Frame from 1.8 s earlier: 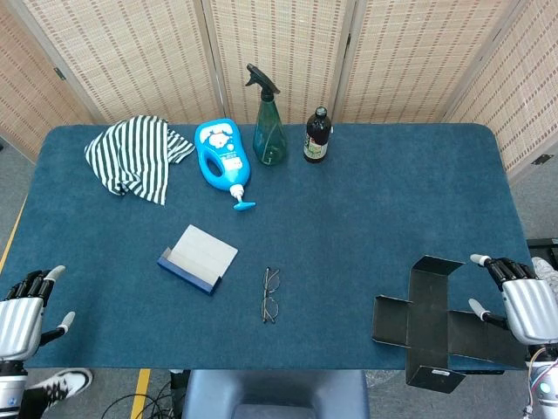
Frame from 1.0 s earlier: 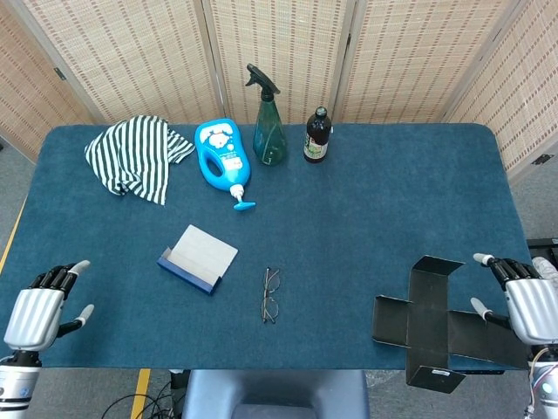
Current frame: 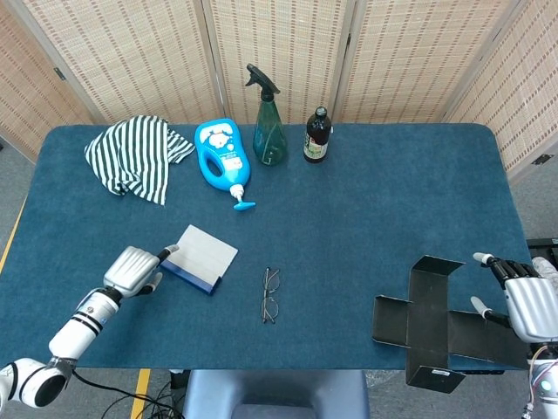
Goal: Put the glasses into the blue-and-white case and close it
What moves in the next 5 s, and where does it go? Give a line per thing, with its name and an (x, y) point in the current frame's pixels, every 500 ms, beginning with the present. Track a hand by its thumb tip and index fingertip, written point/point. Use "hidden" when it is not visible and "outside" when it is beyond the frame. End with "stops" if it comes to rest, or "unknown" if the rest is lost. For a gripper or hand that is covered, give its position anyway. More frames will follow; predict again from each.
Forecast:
blue-and-white glasses case: (198, 259) (182, 264) (174, 279) (176, 297) (172, 297) (159, 298) (141, 304) (141, 304) (146, 301) (169, 286) (178, 264)
left robot hand: (160, 276)/(175, 248) (146, 294)/(159, 270) (149, 314)/(162, 293) (175, 318)/(191, 299) (184, 301)/(202, 283) (166, 297)/(183, 273) (135, 287)/(148, 260) (144, 292)/(161, 257) (154, 298)/(179, 259) (176, 275)/(198, 237) (179, 252)/(198, 212)
right robot hand: (473, 299)/(476, 256) (473, 299)/(476, 256) (474, 300)/(477, 257) (479, 302)/(482, 258) (481, 302)/(486, 258) (479, 302)/(484, 258) (474, 300)/(477, 257) (477, 301)/(481, 258) (482, 302)/(486, 259) (487, 303)/(492, 259) (486, 302)/(492, 259)

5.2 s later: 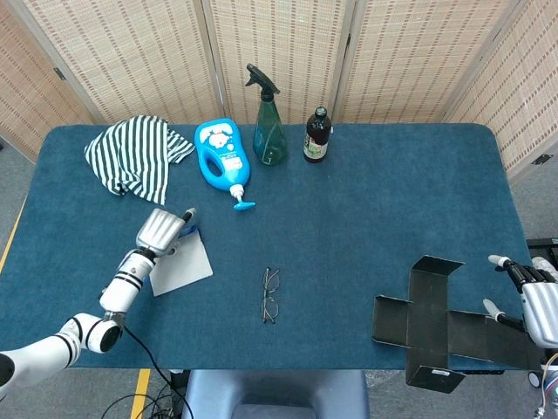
blue-and-white glasses case: (178, 260) (172, 258) (167, 248) stops
wire-frame glasses: (270, 295) (270, 295) (270, 295) (270, 295) (270, 295) (270, 295) (270, 295) (267, 293) (229, 289) (211, 287) (211, 287)
left robot hand: (173, 251)/(193, 211) (149, 251)/(165, 212) (158, 230)/(170, 192) (184, 255)/(199, 226) (215, 288)/(233, 271) (235, 309)/(258, 290) (254, 314)/(277, 295) (249, 309)/(269, 292) (215, 301)/(231, 283) (201, 294)/(214, 277) (200, 293)/(214, 278)

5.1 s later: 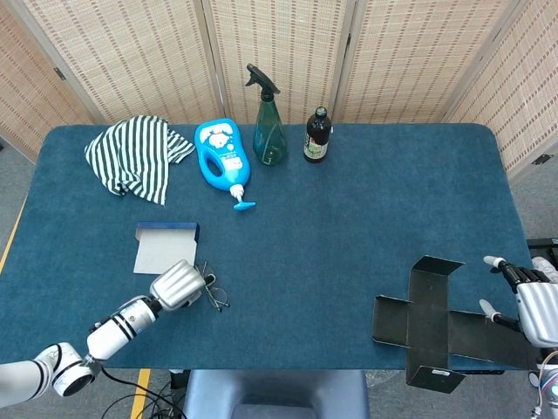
wire-frame glasses: (211, 287) (211, 287) (210, 288) (205, 286) (190, 272) (169, 254) (165, 248) (166, 247) (166, 244) (165, 239) (166, 234)
left robot hand: (200, 293)/(214, 278) (206, 291)/(218, 277) (206, 291)/(216, 279) (204, 290)/(212, 278) (193, 276)/(197, 261) (165, 263)/(171, 242) (160, 258)/(166, 230) (161, 260)/(172, 217) (161, 256)/(174, 210) (161, 248)/(172, 202) (161, 245)/(170, 198)
right robot hand: (482, 302)/(487, 259) (485, 302)/(490, 260) (487, 302)/(492, 259) (486, 302)/(491, 259) (485, 301)/(490, 258) (487, 302)/(492, 259) (488, 303)/(494, 259) (489, 302)/(494, 259) (490, 302)/(495, 260) stops

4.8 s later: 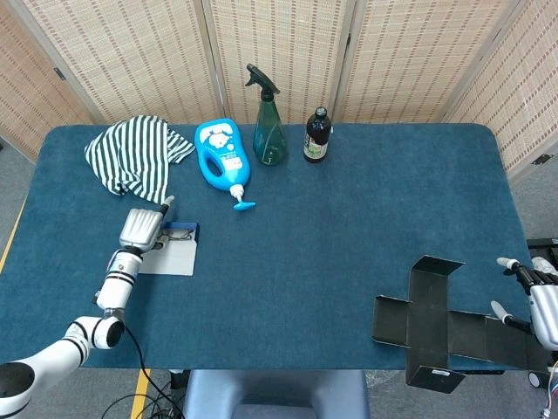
blue-and-white glasses case: (167, 248) (167, 248) (167, 248) (167, 248) (167, 248) (166, 247) (163, 240) (161, 231) (160, 224) stops
wire-frame glasses: (167, 235) (165, 234) (165, 234) (165, 234) (165, 234) (165, 233) (163, 227) (159, 221) stops
left robot hand: (162, 244)/(172, 198) (159, 247)/(167, 199) (164, 274)/(175, 240) (174, 276)/(186, 242) (182, 277)/(194, 243) (183, 275)/(195, 240) (179, 268)/(189, 233) (173, 254)/(179, 223) (168, 243)/(170, 217) (160, 242)/(159, 223) (155, 241)/(155, 225)

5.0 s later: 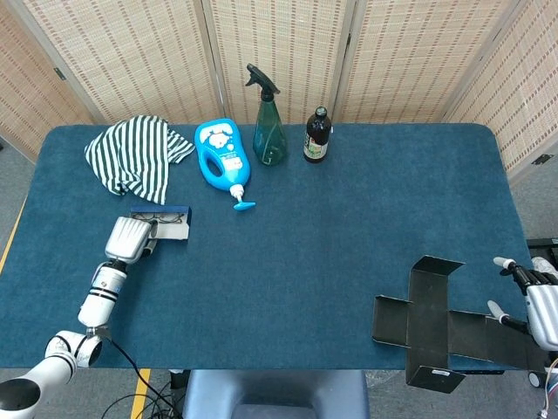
blue-and-white glasses case: (160, 223) (158, 232) (149, 261) (143, 265) (139, 262) stops
wire-frame glasses: (158, 218) (156, 227) (146, 258) (142, 263) hidden hidden hidden hidden hidden hidden hidden
left robot hand: (155, 241)/(155, 225) (153, 252)/(154, 235) (134, 278)/(137, 261) (129, 273)/(135, 254) (131, 262)/(139, 242) (128, 257)/(140, 226) (128, 271)/(141, 239) (133, 274)/(143, 246) (133, 277)/(144, 243) (127, 275)/(133, 234) (118, 269)/(114, 223)
right robot hand: (490, 303)/(496, 260) (490, 304)/(495, 260) (485, 302)/(489, 259) (483, 303)/(487, 259) (484, 304)/(489, 261) (487, 304)/(492, 261) (484, 304)/(489, 261) (486, 303)/(491, 261) (486, 302)/(490, 259) (482, 302)/(485, 258) (477, 303)/(479, 259)

